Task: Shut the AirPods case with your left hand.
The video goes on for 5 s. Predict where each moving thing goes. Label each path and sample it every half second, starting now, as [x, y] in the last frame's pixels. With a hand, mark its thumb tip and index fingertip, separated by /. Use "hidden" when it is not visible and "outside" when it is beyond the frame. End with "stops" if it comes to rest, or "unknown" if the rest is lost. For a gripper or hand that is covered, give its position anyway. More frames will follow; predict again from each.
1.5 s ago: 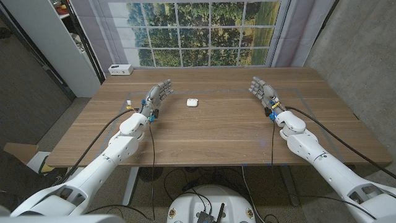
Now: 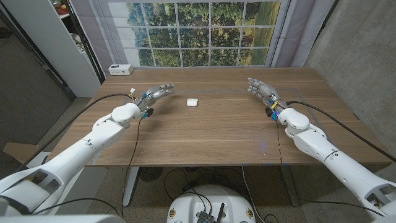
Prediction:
left robot hand: [173, 92]/[173, 85] [176, 93]/[175, 84] [180, 94]/[178, 84] [183, 94]/[183, 84] [186, 97]/[187, 86] [189, 100]/[190, 89] [191, 102]/[193, 92] [193, 103]/[194, 93] stops
right robot hand: [248, 90]/[249, 78] [250, 91]/[250, 80] [251, 93]/[252, 82] [252, 95]/[253, 84] [252, 98]/[254, 86] [255, 99]/[257, 88] [259, 101]/[261, 90] [261, 103]/[264, 91] [263, 104]/[266, 92] stops

